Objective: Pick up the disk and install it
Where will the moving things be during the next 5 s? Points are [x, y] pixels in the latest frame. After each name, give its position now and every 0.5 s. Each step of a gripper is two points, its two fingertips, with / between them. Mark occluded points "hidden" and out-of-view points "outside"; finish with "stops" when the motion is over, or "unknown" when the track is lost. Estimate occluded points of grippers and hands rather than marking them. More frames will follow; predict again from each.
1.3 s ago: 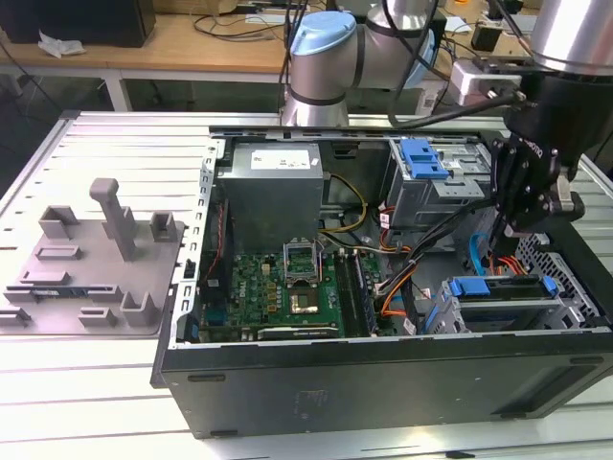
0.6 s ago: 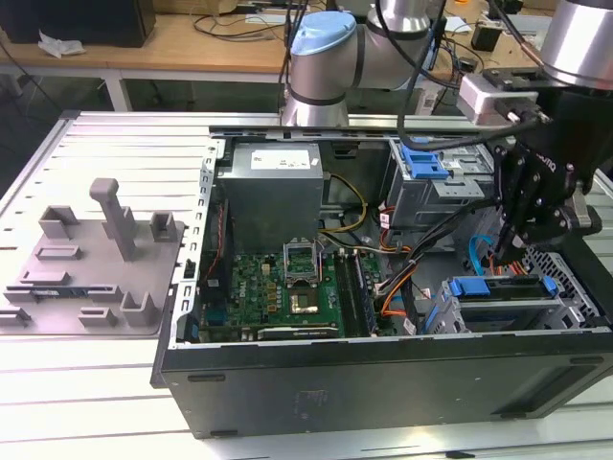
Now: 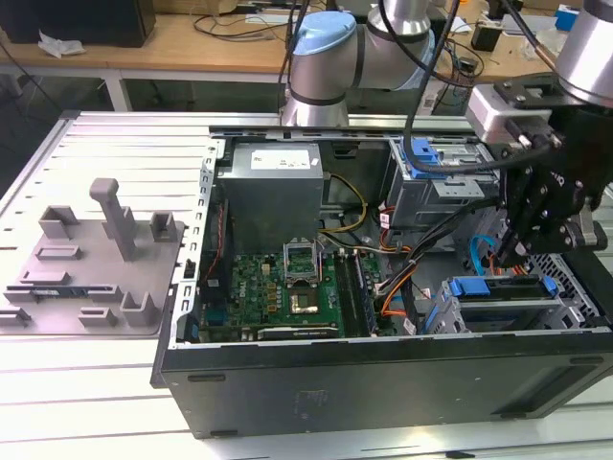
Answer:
gripper: [508, 254]/[510, 259] [508, 254]/[510, 259] [511, 258]/[513, 264] [512, 259]/[514, 264] [512, 261]/[515, 266] [512, 266]/[515, 271] stops

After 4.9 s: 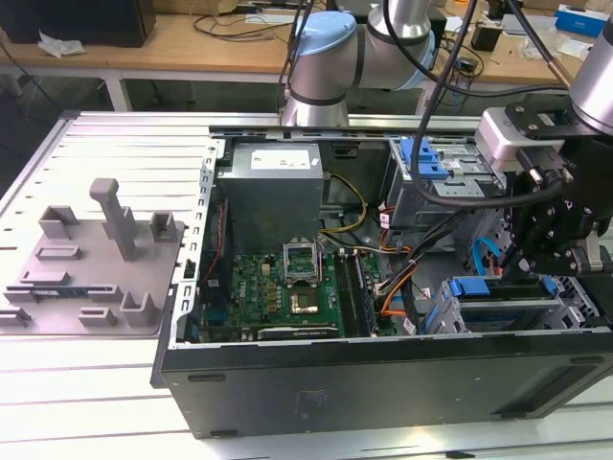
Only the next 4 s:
gripper: [511, 267]/[514, 272] [512, 267]/[514, 272] [512, 268]/[514, 273] [512, 269]/[514, 274] [511, 270]/[513, 275] [510, 272]/[512, 277] [509, 273]/[511, 279] [512, 260]/[520, 277] [519, 252]/[526, 268]

